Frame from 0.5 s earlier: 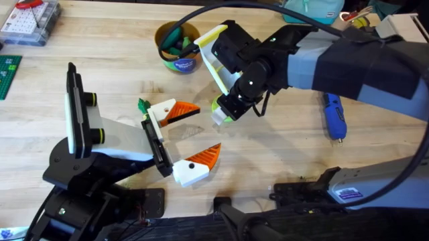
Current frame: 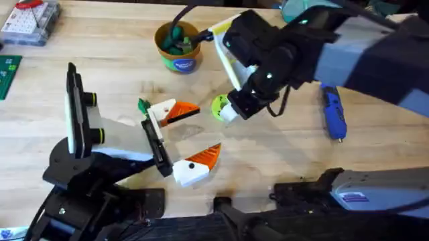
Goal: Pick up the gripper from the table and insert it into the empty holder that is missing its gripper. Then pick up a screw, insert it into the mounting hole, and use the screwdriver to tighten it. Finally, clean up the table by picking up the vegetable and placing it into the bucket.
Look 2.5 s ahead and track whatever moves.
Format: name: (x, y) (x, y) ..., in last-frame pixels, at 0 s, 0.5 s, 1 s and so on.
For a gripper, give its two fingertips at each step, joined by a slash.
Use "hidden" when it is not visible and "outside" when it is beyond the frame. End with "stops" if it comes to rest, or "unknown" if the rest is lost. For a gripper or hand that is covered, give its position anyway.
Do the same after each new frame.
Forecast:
right gripper: (226, 123)/(229, 120) (223, 122)/(225, 120) (220, 121)/(223, 119) (223, 119)/(226, 117) (226, 114)/(229, 111) (233, 100)/(236, 97)

